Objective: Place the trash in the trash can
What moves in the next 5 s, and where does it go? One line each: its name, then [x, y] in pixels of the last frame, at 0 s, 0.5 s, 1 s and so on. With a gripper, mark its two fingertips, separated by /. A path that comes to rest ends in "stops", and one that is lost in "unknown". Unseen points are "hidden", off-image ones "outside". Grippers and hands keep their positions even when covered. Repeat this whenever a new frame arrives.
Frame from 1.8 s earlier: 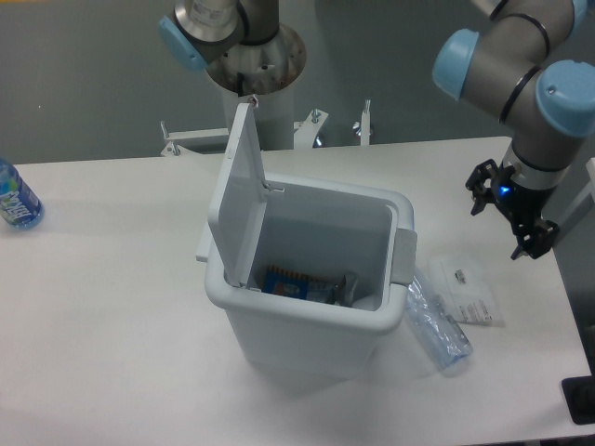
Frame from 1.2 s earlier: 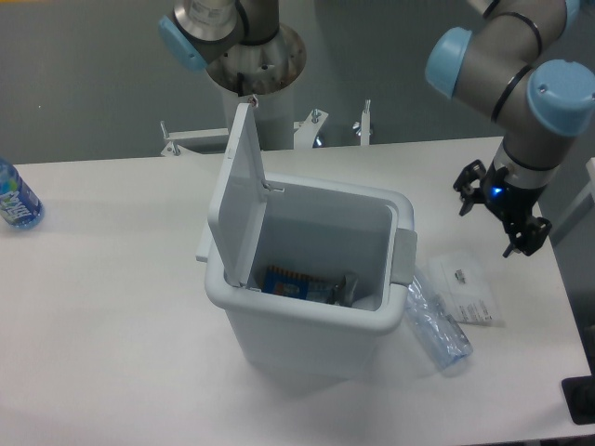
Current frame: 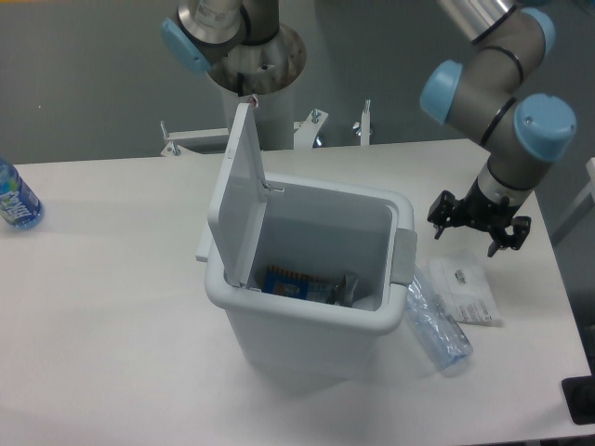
white plastic wrapper: [467, 289] [467, 290] [469, 296] [474, 300] [491, 294] [501, 290] [510, 282] [516, 265] [521, 248] [471, 242] [405, 239]
gripper: [488, 251]/[439, 235] [483, 259]/[435, 248] [469, 266]/[433, 260] [453, 264]/[452, 264] [464, 256]/[462, 256] [470, 251]/[469, 251] [469, 252]/[467, 252] [461, 241]/[459, 241] [465, 228]/[463, 228] [433, 199]/[430, 198] [343, 181]/[336, 180]

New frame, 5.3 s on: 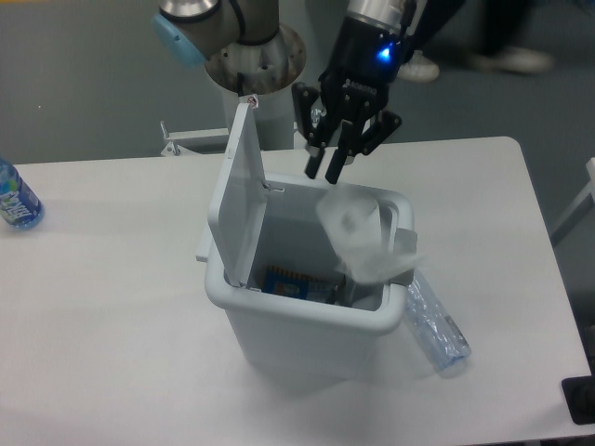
white plastic wrapper: [361, 237] [325, 294] stops
gripper: [345, 180]/[297, 168] [361, 184]/[297, 168] [452, 200]/[392, 192] [493, 240]/[441, 236] [510, 244]/[465, 254] [486, 268]/[443, 280] [471, 285]/[429, 299] [461, 298]/[419, 312] [458, 305]/[417, 320] [452, 311]/[416, 327] [443, 315]/[425, 324]

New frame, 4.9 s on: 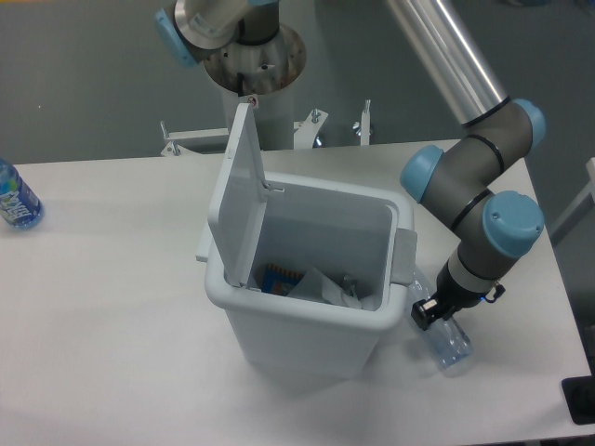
clear empty plastic bottle: [438, 318] [451, 297] [461, 275] [472, 251] [485, 226] [479, 203] [445, 203] [411, 202] [387, 222] [362, 261] [339, 274]
gripper: [443, 315]/[424, 325] [461, 303]/[443, 313] [476, 284]/[457, 292] [491, 266]/[472, 274] [516, 232]/[496, 238] [504, 204]/[481, 203] [478, 176]/[453, 167] [432, 178]/[403, 162] [403, 236]/[372, 220] [377, 274]/[344, 257] [380, 277]/[326, 249]

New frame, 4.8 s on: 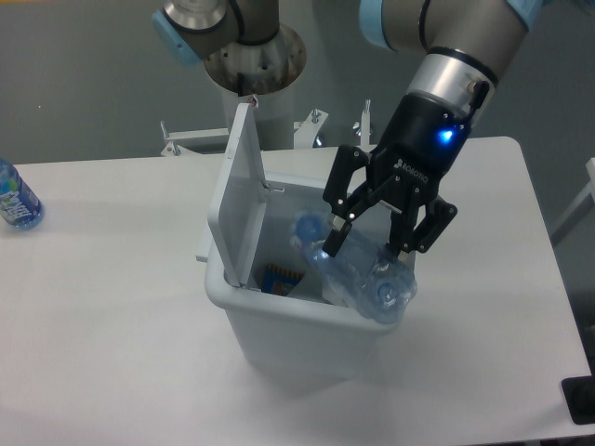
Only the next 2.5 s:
clear empty plastic bottle: [354, 268] [320, 282] [307, 290] stops
gripper: [378, 277]/[333, 254] [390, 272]/[325, 238] [457, 250]/[393, 221] [531, 239]/[464, 223] [550, 245]/[483, 234] [541, 227]/[480, 210]

